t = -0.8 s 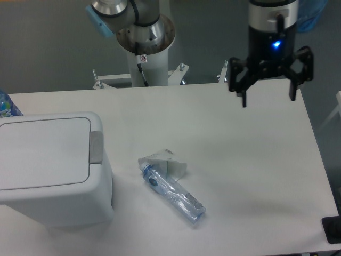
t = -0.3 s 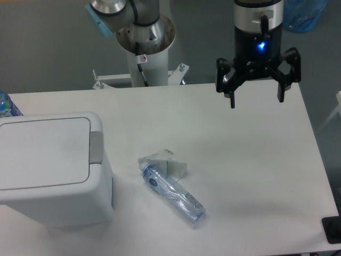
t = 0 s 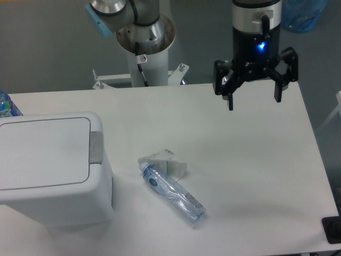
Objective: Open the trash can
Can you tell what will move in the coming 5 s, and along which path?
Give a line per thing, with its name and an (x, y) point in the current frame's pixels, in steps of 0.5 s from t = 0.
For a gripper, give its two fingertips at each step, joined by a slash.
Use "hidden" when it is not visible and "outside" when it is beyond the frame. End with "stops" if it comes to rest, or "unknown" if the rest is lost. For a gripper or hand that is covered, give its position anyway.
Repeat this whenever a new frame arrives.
white trash can lid: (44, 153) (44, 153) (44, 153) (44, 153) (44, 153) (44, 153) (44, 153) (44, 153) (44, 153) (42, 151) (21, 148)
gripper: (276, 101)/(232, 108) (239, 114)/(197, 122) (190, 131)/(149, 135) (155, 142)/(113, 142) (143, 143)/(102, 143) (142, 144)/(101, 144) (141, 146)/(100, 145) (139, 147)/(99, 147) stops

